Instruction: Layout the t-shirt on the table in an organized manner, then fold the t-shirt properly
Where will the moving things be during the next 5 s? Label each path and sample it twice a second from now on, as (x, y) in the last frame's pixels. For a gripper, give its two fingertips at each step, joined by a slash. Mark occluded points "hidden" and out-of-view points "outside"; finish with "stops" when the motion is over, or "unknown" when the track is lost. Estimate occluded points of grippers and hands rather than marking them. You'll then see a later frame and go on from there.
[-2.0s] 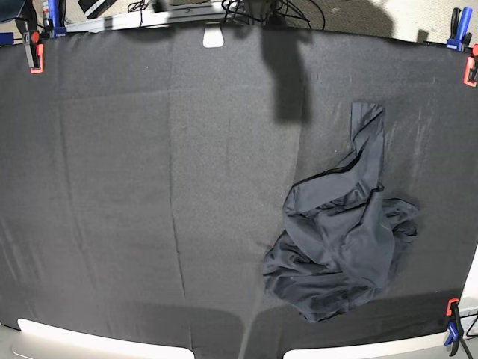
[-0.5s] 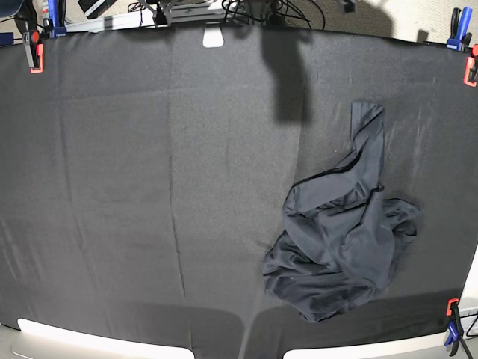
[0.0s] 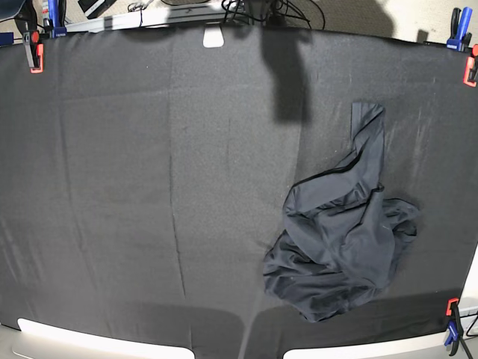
dark grey t-shirt: (344, 232) (344, 232) (344, 232) (344, 232) (344, 232) (344, 232) (335, 226) (284, 213) (223, 199) (216, 197) (214, 196)
robot's left gripper: outside (392, 13)/(382, 11) (406, 70)/(396, 66) (411, 110)/(401, 106) (412, 113)/(401, 109) (416, 117)/(405, 113) (416, 117)/(405, 113) (415, 116)/(405, 113) (411, 128)/(400, 125) (410, 129)/(399, 126) (407, 125)/(396, 122)
robot's right gripper: outside outside (183, 53)/(166, 64) (210, 168)/(185, 175) (295, 206)/(274, 209) (302, 213)/(284, 215) (264, 209)/(263, 209) (151, 206)/(150, 207) (77, 190)/(67, 191) (143, 218)/(129, 225) (233, 249)/(218, 261)

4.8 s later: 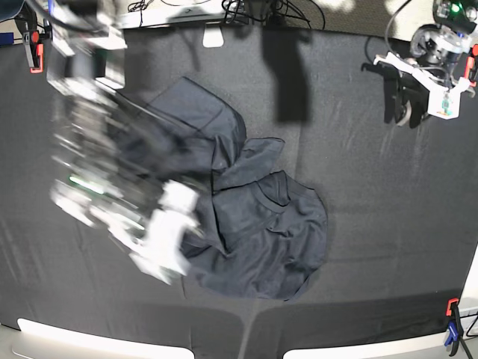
dark grey t-shirt: (214, 196) (213, 196) (212, 196) (195, 196) (175, 196) (168, 194) stops
robot's left gripper: (407, 126)/(396, 123) (407, 125)/(396, 122) (407, 125)/(396, 121) (406, 125)/(396, 121) (406, 125)/(396, 121) (407, 125)/(396, 121) (350, 146)/(339, 140) (293, 168)/(284, 163) (248, 148)/(240, 141) (240, 144)/(235, 139) (240, 144)/(235, 139)
robot's right gripper: (207, 236)/(191, 247) (240, 248)/(225, 257) (217, 241)/(214, 243) (156, 297)/(155, 297) (28, 288)/(27, 288) (29, 266)/(15, 265) (19, 221)/(6, 221) (6, 185)/outside (16, 194)/(4, 192) (46, 231)/(35, 231) (174, 239)/(160, 251)

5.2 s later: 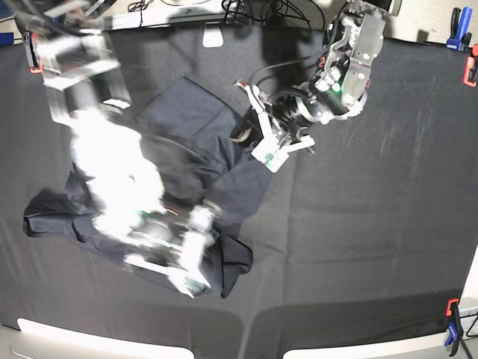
dark grey t-shirt: (169, 193) (169, 193) (168, 192) (166, 190) (164, 189) (164, 189) (164, 189) (163, 185) (158, 177) (146, 166) (141, 162)
robot's left gripper: (241, 144)/(236, 140) (242, 143)/(237, 139) (242, 143)/(237, 138) (241, 143)/(236, 139) (241, 144)/(236, 139) (241, 144)/(236, 140) (241, 144)/(236, 139) (241, 144)/(236, 139) (241, 144)/(236, 139) (241, 144)/(236, 139) (275, 143)/(263, 130)
robot's right gripper: (202, 254)/(187, 264) (211, 261)/(197, 268) (181, 305)/(180, 305) (81, 256)/(81, 256) outside (77, 229)/(56, 239) (130, 259)/(109, 269) (109, 241)/(108, 241) (37, 215)/(37, 215) outside outside

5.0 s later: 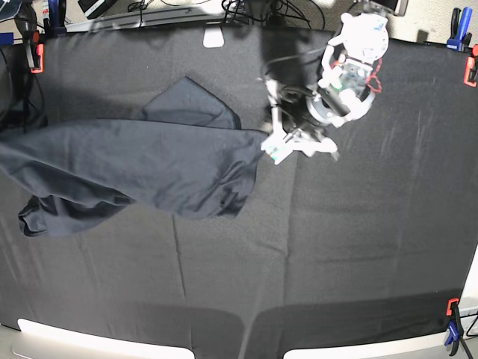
dark grey t-shirt: (141, 162) (141, 162) (141, 162) (141, 162) (142, 163) (145, 164) (148, 165) (151, 166) (172, 173) (204, 188) (220, 206)
robot's left gripper: (275, 143)/(263, 130) (261, 125)/(257, 107) (262, 149)/(258, 134) (263, 136)/(260, 122) (260, 136)/(260, 135) (262, 151)/(254, 128) (262, 146)/(259, 125) (266, 138)/(266, 137) (335, 204)/(334, 203) (382, 258)/(381, 257) (439, 332)/(438, 332)
robot's right gripper: outside outside outside outside outside outside outside outside (6, 184)/(5, 184) (97, 230)/(96, 231) outside

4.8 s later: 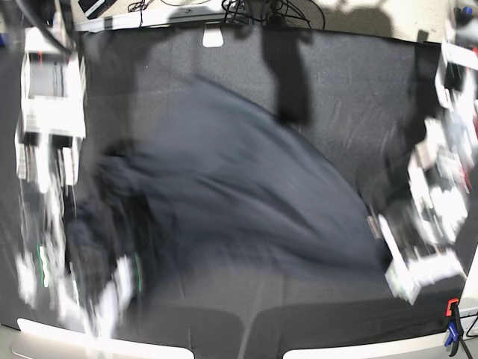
dark grey t-shirt: (220, 200) (221, 214) (221, 228) (231, 224) (247, 208) (250, 205) (250, 205) (250, 205) (243, 187) (236, 168) (238, 160)
robot's left gripper: (404, 282)/(403, 282) (472, 336)/(471, 336) (431, 226)/(431, 226) (419, 126)/(418, 126) (417, 126)/(416, 126) (418, 138)/(418, 137) (418, 138)/(418, 137) (418, 138)/(418, 137) (423, 120)/(423, 120) (428, 81)/(427, 80) (455, 98)/(436, 80)
robot's right gripper: (128, 308)/(127, 308) outside (44, 279)/(44, 280) (15, 160)/(15, 160) (72, 170)/(72, 170) (131, 174)/(124, 181) (151, 202)/(136, 208) (145, 194)/(145, 194) (92, 146)/(92, 146) (58, 104)/(57, 104) (49, 111)/(38, 117)

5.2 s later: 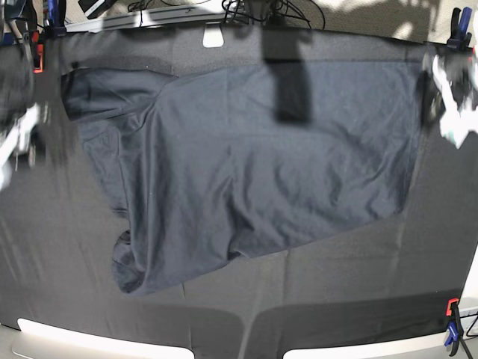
dark grey t-shirt: (239, 159) (239, 159) (239, 159) (237, 159) (230, 157) (218, 153) (218, 153) (218, 153) (214, 152) (191, 148) (189, 145)
robot's left gripper: (453, 128)/(433, 112) (439, 210)/(417, 202) (414, 221)/(396, 219) (374, 211)/(374, 211) (352, 169)/(351, 169) (341, 131)/(334, 124) (372, 170)/(361, 164) (358, 161)/(347, 156) (334, 162)/(333, 161) (262, 65)/(260, 59) (283, 119)/(280, 111)
robot's right gripper: (42, 156)/(29, 161) (35, 228)/(25, 228) (88, 238)/(78, 240) (87, 238)/(77, 240) (87, 238)/(77, 240) (84, 236)/(74, 238) (85, 236)/(75, 238) (106, 236)/(95, 238) stops

